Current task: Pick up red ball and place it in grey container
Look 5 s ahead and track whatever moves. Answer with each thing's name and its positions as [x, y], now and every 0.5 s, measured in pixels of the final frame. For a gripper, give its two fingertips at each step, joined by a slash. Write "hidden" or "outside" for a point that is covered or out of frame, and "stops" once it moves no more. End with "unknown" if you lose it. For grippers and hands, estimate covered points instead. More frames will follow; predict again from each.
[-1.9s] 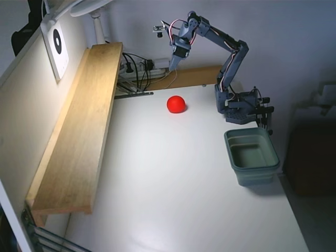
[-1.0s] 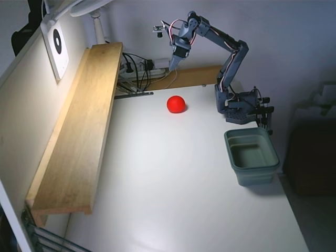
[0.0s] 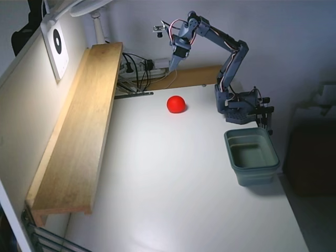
gripper: [169, 72]/[169, 74] [170, 71]/[169, 81] [171, 66]/[166, 76] [175, 61]/[166, 70] [176, 60]/[166, 69] [176, 60]/[166, 69] [175, 64]/[165, 73] [169, 66]/[159, 75] [165, 67]/[155, 76] [165, 73]/[155, 82] [166, 83]/[157, 92]

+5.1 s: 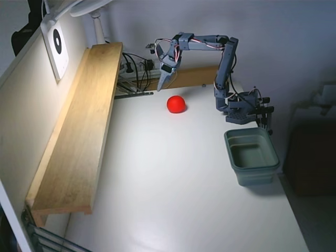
red ball: [176, 104] [176, 104] [176, 104] [176, 104] [176, 104] [176, 105] [176, 105] [176, 105] [176, 104] [178, 102] [174, 85]
gripper: [166, 83]/[157, 93] [168, 92]/[158, 102] [170, 96]/[160, 106] [170, 97]/[160, 106] [173, 99]/[164, 109] [178, 97]/[169, 106] [179, 99]/[170, 109] [179, 102]/[170, 112] [178, 103]/[172, 110] [180, 101]/[174, 107] [177, 85]/[171, 92]

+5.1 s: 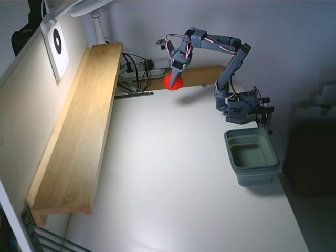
red ball: [173, 81] [171, 72] [170, 78] [173, 90] [192, 100] [220, 106] [242, 107] [244, 111] [246, 121] [248, 133] [251, 146]
gripper: [176, 81]/[170, 87] [174, 69]/[168, 75] [169, 77]/[166, 84] [170, 90]/[174, 97] [184, 102]/[196, 107] [211, 109]/[228, 111] [236, 110]/[254, 110] [237, 116]/[255, 116] [238, 127]/[257, 126] [239, 131]/[258, 130] [239, 129]/[268, 128]

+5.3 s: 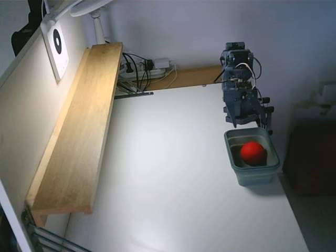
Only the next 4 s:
gripper: [239, 129]/[268, 128] [230, 129]/[258, 129] [204, 121]/[225, 124] [178, 106]/[188, 110] [168, 90]/[171, 93] [167, 77]/[167, 78] [169, 72]/[169, 72] [170, 72]/[170, 72] unknown

